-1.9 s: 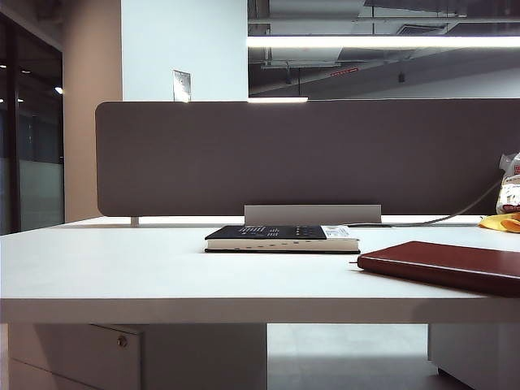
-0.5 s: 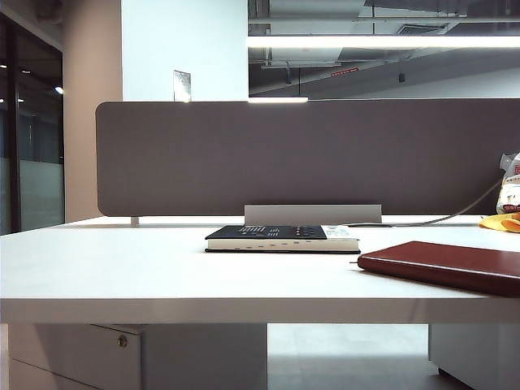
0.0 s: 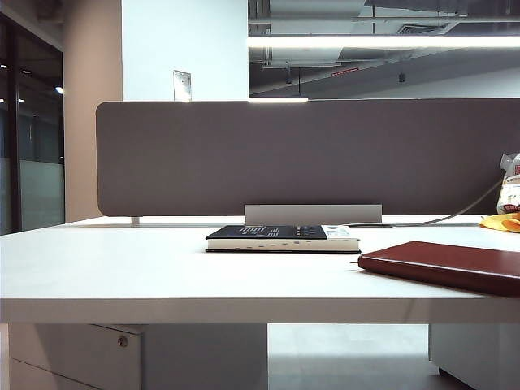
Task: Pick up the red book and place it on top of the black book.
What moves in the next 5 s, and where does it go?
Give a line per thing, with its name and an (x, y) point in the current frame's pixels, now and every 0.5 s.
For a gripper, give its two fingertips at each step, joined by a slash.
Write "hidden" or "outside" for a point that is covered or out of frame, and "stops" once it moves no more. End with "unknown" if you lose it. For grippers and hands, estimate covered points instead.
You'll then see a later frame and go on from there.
robot's left gripper: outside outside outside outside (17, 84)/(17, 84) (63, 106)/(63, 106) (66, 101)/(66, 101) (65, 102)/(65, 102) (64, 104)/(64, 104) stops

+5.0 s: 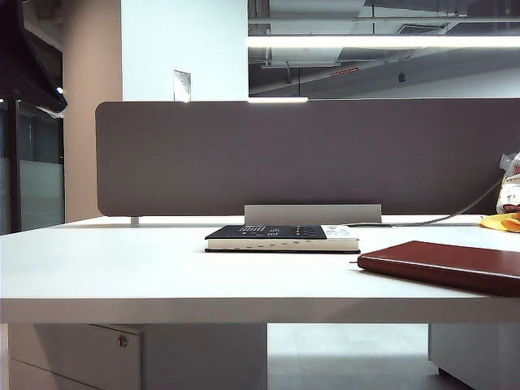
red book: (457, 266) (457, 266) (457, 266) (457, 266) (457, 266) (453, 260) (441, 247) (425, 218) (391, 179) (343, 165) (308, 177)
robot's left gripper: (63, 106)/(63, 106) (58, 112)/(58, 112) (58, 112)/(58, 112) (58, 112)/(58, 112) (58, 112)/(58, 112) (58, 112)/(58, 112) (58, 112)/(58, 112) (62, 107)/(62, 107) (138, 116)/(138, 116) (154, 124)/(154, 124) (159, 118)/(159, 118)
robot's right gripper: outside outside outside outside outside outside outside (512, 197)/(517, 210) (456, 145)/(459, 158) (416, 142)/(419, 154) (373, 146)/(375, 155)

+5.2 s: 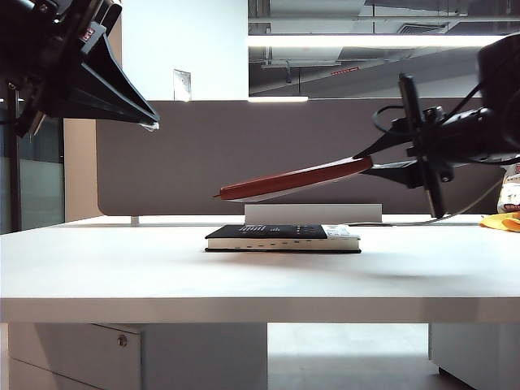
red book: (297, 180) (287, 200) (279, 208) (282, 210) (288, 214) (293, 214) (295, 214) (294, 225) stops
robot's right gripper: (356, 158)/(358, 167) (340, 179)/(342, 187) (333, 189)/(336, 197) (335, 193)/(338, 200) (337, 190)/(345, 207) (335, 180)/(351, 208) (339, 189)/(359, 213) (343, 196)/(366, 219) (357, 208)/(359, 209) (367, 228)/(368, 229) (338, 223)/(339, 224)

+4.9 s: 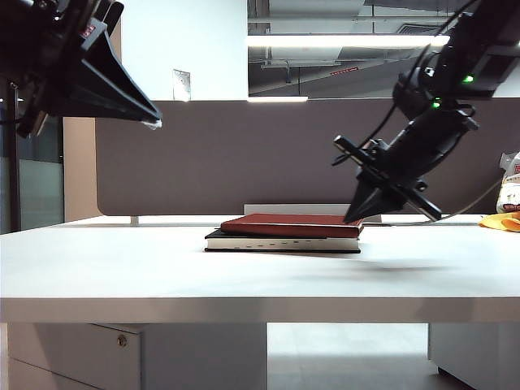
robot's left gripper: (160, 118)/(160, 118) (166, 134)/(166, 134) (178, 111)/(178, 111) (176, 117)/(176, 117) (174, 120)/(174, 120) (173, 122)/(173, 122) (171, 125)/(171, 125) (133, 66)/(133, 66) (83, 32)/(83, 32) outside outside
robot's right gripper: (345, 223)/(346, 223) (339, 226)/(340, 226) (344, 245)/(345, 246) (344, 244)/(345, 244) (347, 238)/(348, 239) (351, 232)/(352, 233) (343, 221)/(344, 222) (358, 176)/(359, 176) (388, 118)/(389, 119) (458, 108)/(460, 108) outside

